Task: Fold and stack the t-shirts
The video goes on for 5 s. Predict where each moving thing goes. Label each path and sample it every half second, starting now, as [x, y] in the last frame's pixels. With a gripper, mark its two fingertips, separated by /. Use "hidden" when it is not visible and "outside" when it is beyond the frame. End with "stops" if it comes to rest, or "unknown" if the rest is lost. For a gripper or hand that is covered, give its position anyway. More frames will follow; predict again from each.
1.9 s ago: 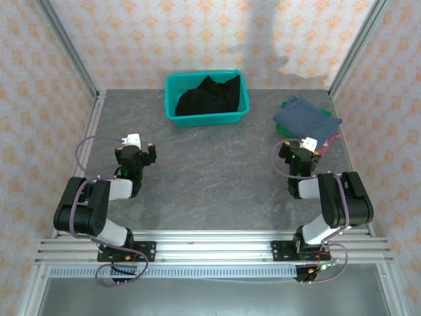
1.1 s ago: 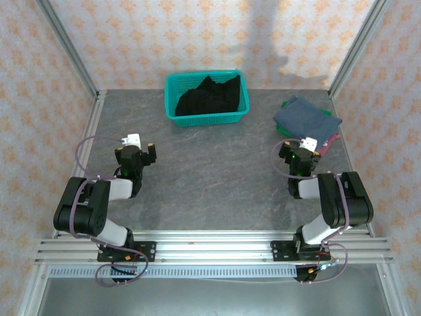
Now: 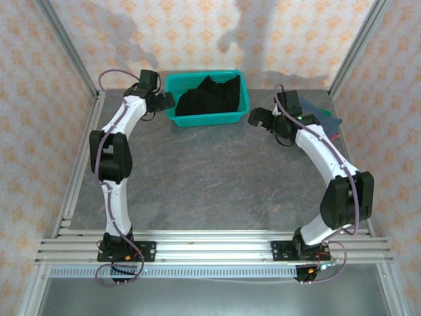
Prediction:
teal plastic basket: [207, 97] [207, 97] [204, 115] [196, 127] [175, 129] [136, 121] [114, 113] [112, 107] stops
black t-shirt: [210, 98] [210, 98] [206, 115] [198, 129] [192, 111] [203, 60] [217, 102] [218, 160] stops
robot's left gripper: [149, 108]/[169, 102] [160, 112]/[169, 108] [163, 129]/[165, 128] [163, 156]/[166, 154] [154, 160]/[156, 158] [120, 151]/[121, 149] [115, 143]/[115, 141] [117, 138]/[121, 120] [116, 124]/[129, 102] [155, 174]/[171, 160] [177, 171]/[187, 161]
robot's right gripper: [253, 119]/[274, 127] [228, 103]/[249, 110] [212, 100]/[233, 105] [195, 130]/[213, 131] [194, 119]/[195, 119] [230, 7]/[231, 8] [224, 108]/[226, 109] [223, 131]/[243, 139] [247, 136]/[266, 143] [211, 169]/[227, 162] [204, 180]/[215, 170]

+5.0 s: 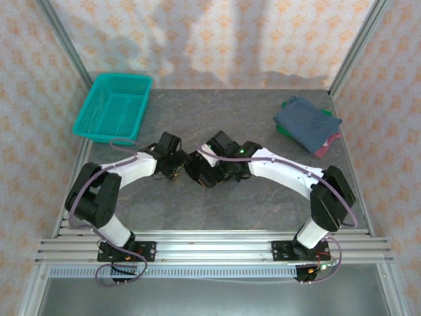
black t-shirt: [218, 161] [218, 161] [218, 153] [210, 142] [210, 147] [207, 145] [206, 140] [208, 123] [211, 107] [203, 119] [196, 132]
robot's left gripper: [177, 171]/[187, 161] [182, 168]/[183, 166] [178, 141]/[178, 141] [166, 109]/[166, 109] [167, 122]/[167, 122] [162, 122]/[162, 122] [152, 93]/[152, 93] [150, 67]/[150, 67] [157, 53]/[157, 53] [162, 97]/[162, 97] [157, 102]/[157, 102]
robot's right gripper: [204, 180]/[215, 170] [216, 161]/[217, 160] [233, 128]/[233, 128] [223, 124]/[238, 120] [208, 166]/[221, 155] [227, 152]/[228, 152] [229, 122]/[230, 121] [246, 110]/[247, 110] [247, 95]/[265, 92] [236, 138]/[253, 140] [244, 130]/[255, 138]

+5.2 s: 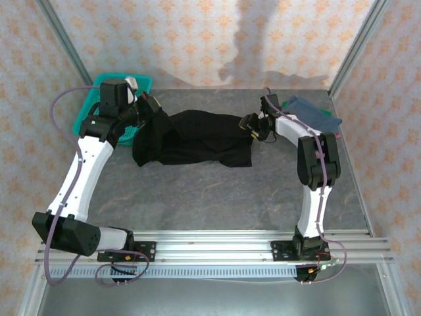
black t-shirt: [193, 138] [197, 130] [213, 113] [223, 122] [223, 140] [222, 144] [222, 144] [222, 144] [222, 144] [222, 144] [227, 147]
robot's left gripper: [157, 104]/[157, 104] [147, 102]/[147, 102] [134, 37]/[134, 37] [146, 103]/[146, 103] [146, 167]/[146, 167] [142, 168]/[154, 159] [146, 192]/[160, 181] [162, 194]/[172, 187] [167, 183]/[172, 180] [169, 178]/[169, 178] [159, 175]/[159, 175]
robot's right gripper: [242, 127]/[251, 134] [246, 118]/[246, 118] [282, 31]/[282, 31] [277, 99]/[277, 100] [275, 149]/[275, 149] [271, 144]/[277, 155] [276, 150]/[289, 163] [275, 158]/[288, 171] [276, 160]/[289, 172] [277, 164]/[286, 174] [283, 163]/[283, 163]

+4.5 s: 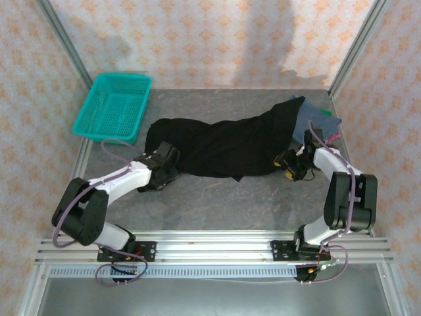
black t-shirt: [222, 144] [227, 147] [231, 150] [233, 150] [234, 150] [231, 146] [219, 128] [212, 107] [229, 104] [233, 103] [202, 107]
robot's left gripper: [169, 178]/[169, 178] [159, 175]/[159, 175] [152, 168]/[152, 168] [161, 166]/[161, 166] [164, 165]/[164, 165] [162, 162]/[162, 162] [142, 107]/[142, 107] [114, 49]/[114, 49] [101, 38]/[101, 38] [123, 40]/[123, 40] [71, 51]/[71, 51]
robot's right gripper: [277, 164]/[286, 174] [283, 163]/[283, 163] [284, 174]/[285, 174] [272, 149]/[282, 158] [282, 185]/[291, 193] [285, 181]/[285, 181] [311, 99]/[311, 99] [350, 55]/[350, 55] [373, 32]/[373, 32] [365, 32]/[365, 32] [348, 76]/[348, 76]

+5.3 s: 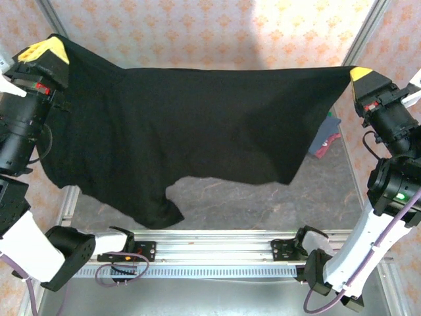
black t-shirt: [185, 124] [227, 134] [238, 148] [237, 152] [237, 152] [237, 152] [236, 152] [229, 156] [225, 157] [225, 155] [225, 151]
robot's left gripper: [55, 38]/[55, 38] [148, 28]/[148, 28] [168, 64]/[191, 62] [147, 112]/[174, 107] [143, 181]/[163, 173] [152, 171]/[163, 165] [160, 165]/[164, 163] [142, 177]/[142, 177] [130, 178]/[138, 171] [157, 178]/[162, 175] [160, 145]/[165, 142]
robot's right gripper: [355, 69]/[355, 69] [349, 56]/[349, 57] [315, 57]/[317, 74] [315, 98]/[328, 118] [292, 167]/[304, 187] [290, 169]/[303, 188] [289, 166]/[301, 184] [289, 159]/[299, 177] [287, 155]/[296, 174] [280, 157]/[291, 174] [284, 151]/[296, 168]

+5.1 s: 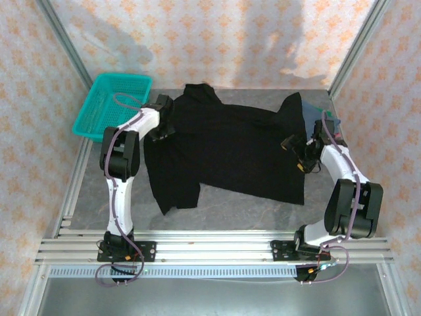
black t-shirt: [224, 148] [224, 148] [224, 148] [224, 148] [224, 148] [224, 148] [224, 148] [224, 149] [224, 150] [225, 144] [228, 134]
robot's left gripper: [158, 140]/[166, 137] [153, 133]/[170, 126] [146, 212]/[159, 204] [157, 211]/[164, 206] [160, 208]/[160, 208] [162, 201]/[162, 201] [162, 200]/[162, 200] [160, 197]/[160, 197] [148, 197]/[148, 197] [151, 160]/[151, 160] [159, 124]/[159, 124]
robot's right gripper: [285, 148]/[298, 164] [304, 157]/[321, 174] [300, 171]/[314, 189] [301, 172]/[315, 190] [299, 188]/[305, 198] [300, 188]/[305, 197] [298, 191]/[304, 200] [298, 199]/[301, 203] [304, 199]/[304, 199] [310, 180]/[310, 180] [309, 158]/[309, 158]

